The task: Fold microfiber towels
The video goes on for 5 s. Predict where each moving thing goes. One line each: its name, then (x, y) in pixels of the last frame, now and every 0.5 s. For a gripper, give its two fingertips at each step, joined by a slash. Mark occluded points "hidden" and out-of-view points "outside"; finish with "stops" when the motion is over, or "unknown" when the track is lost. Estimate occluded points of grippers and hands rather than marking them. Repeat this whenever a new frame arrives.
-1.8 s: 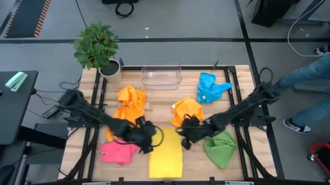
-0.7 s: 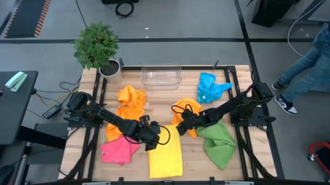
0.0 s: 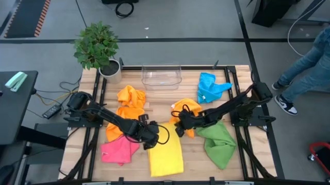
yellow towel: (166, 150) (161, 142) (160, 148) (160, 152) (159, 154) (159, 154) (158, 154) stops
robot's left gripper: (152, 130)/(152, 130) (151, 120)/(151, 120) (148, 141)/(148, 141) (144, 144)/(144, 145) (142, 151)/(142, 151) (142, 155)/(142, 155) (142, 154)/(142, 154) (141, 153)/(141, 154) (142, 153)/(142, 153) (142, 152)/(142, 153) (141, 151)/(141, 155)
robot's right gripper: (175, 124)/(175, 124) (175, 124)/(175, 124) (180, 146)/(180, 145) (170, 160)/(170, 160) (172, 166)/(172, 165) (173, 168)/(173, 168) (173, 167)/(173, 167) (172, 170)/(173, 166) (166, 162)/(166, 162) (168, 166)/(168, 166) (167, 166)/(167, 166)

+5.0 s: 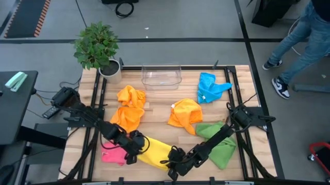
yellow towel: (156, 154) (156, 154) (156, 154) (156, 153) (157, 151) (157, 150) (157, 150) (157, 150) (157, 149) (159, 149) (159, 145)
robot's left gripper: (141, 151)/(141, 155) (145, 141)/(145, 149) (152, 138)/(151, 145) (151, 140)/(151, 144) (151, 139)/(151, 139) (146, 139)/(146, 140) (142, 139)/(144, 143) (141, 128)/(144, 134) (151, 140)/(152, 145) (151, 144)/(151, 145) (151, 143)/(151, 143)
robot's right gripper: (167, 166)/(167, 166) (167, 165)/(167, 165) (167, 165)/(167, 165) (168, 165)/(168, 165) (176, 152)/(176, 151) (168, 156)/(169, 155) (170, 157)/(171, 156) (174, 156)/(175, 155) (172, 152)/(173, 151) (168, 140)/(169, 139) (166, 132)/(167, 131)

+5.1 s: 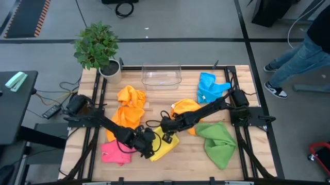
yellow towel: (159, 144) (159, 140) (158, 138) (158, 128) (153, 111) stops
pink towel: (119, 150) (119, 150) (119, 150) (119, 150) (119, 150) (119, 150) (119, 150) (119, 150) (119, 150) (126, 151) (144, 154)
robot's left gripper: (152, 141)/(153, 142) (153, 133)/(154, 140) (159, 134)/(159, 134) (155, 116)/(155, 117) (152, 105)/(152, 105) (155, 111)/(156, 111) (129, 151)/(128, 151) (138, 143)/(138, 151) (138, 143)/(138, 149) (138, 146)/(138, 147) (155, 144)/(155, 144)
robot's right gripper: (165, 129)/(166, 129) (166, 127)/(167, 126) (193, 124)/(193, 123) (196, 128)/(196, 128) (197, 131)/(198, 130) (200, 135)/(200, 134) (198, 132)/(199, 131) (189, 131)/(190, 131) (192, 138)/(192, 137) (193, 139)/(193, 138) (191, 135)/(191, 134)

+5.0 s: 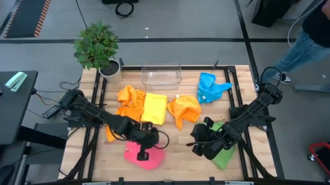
pink towel: (144, 154) (152, 148) (152, 147) (151, 146) (152, 145) (154, 144) (159, 146) (159, 146) (158, 146) (159, 144) (165, 140)
robot's left gripper: (155, 144)/(155, 144) (159, 139)/(159, 139) (147, 148)/(147, 148) (146, 147)/(146, 148) (148, 142)/(148, 142) (165, 135)/(165, 136) (162, 139)/(162, 139) (159, 142)/(159, 142) (157, 145)/(157, 145) stops
robot's right gripper: (191, 135)/(191, 134) (182, 136)/(183, 134) (159, 149)/(157, 140) (157, 153)/(155, 146) (171, 143)/(171, 142) (186, 130)/(187, 129) (175, 146)/(173, 140) (174, 146)/(173, 140) (166, 143)/(163, 138) (167, 141)/(167, 141) (179, 128)/(179, 128)

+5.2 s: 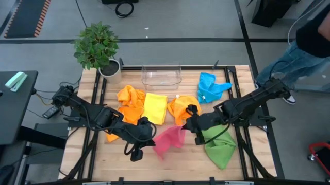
pink towel: (168, 140) (167, 138) (162, 130) (161, 137) (161, 149) (161, 156) (161, 156) (160, 156) (159, 155) stops
robot's left gripper: (155, 144)/(155, 145) (152, 131)/(152, 132) (146, 131)/(146, 131) (141, 171)/(141, 171) (143, 153)/(143, 153) (139, 150)/(139, 152) (147, 156)/(146, 165) (147, 168)/(145, 177) (140, 164)/(140, 166) (142, 157)/(142, 157) (144, 156)/(144, 156)
robot's right gripper: (182, 129)/(182, 129) (181, 122)/(181, 122) (180, 132)/(180, 132) (180, 159)/(180, 159) (179, 146)/(179, 145) (184, 152)/(184, 146) (185, 156)/(186, 150) (186, 155)/(186, 149) (187, 154)/(187, 147) (178, 157)/(177, 150) (178, 161)/(176, 155)

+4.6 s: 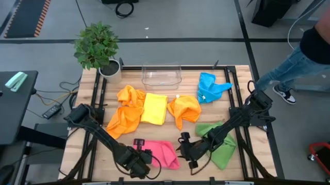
pink towel: (156, 154) (156, 154) (156, 154) (159, 148) (161, 142) (158, 140) (153, 135) stops
robot's left gripper: (143, 157)/(143, 157) (145, 155)/(145, 156) (145, 155)/(145, 156) (143, 153)/(143, 153) (144, 140)/(144, 140) (146, 140)/(146, 141) (144, 131)/(144, 131) (144, 129)/(144, 130) (144, 128)/(144, 129) stops
robot's right gripper: (178, 157)/(177, 151) (175, 160)/(173, 154) (173, 164)/(172, 158) (176, 154)/(175, 153) (186, 138)/(186, 138) (191, 150)/(192, 143) (173, 147)/(176, 143) (161, 138)/(164, 139) (160, 143)/(163, 143) (158, 138)/(161, 138) (155, 140)/(157, 140)

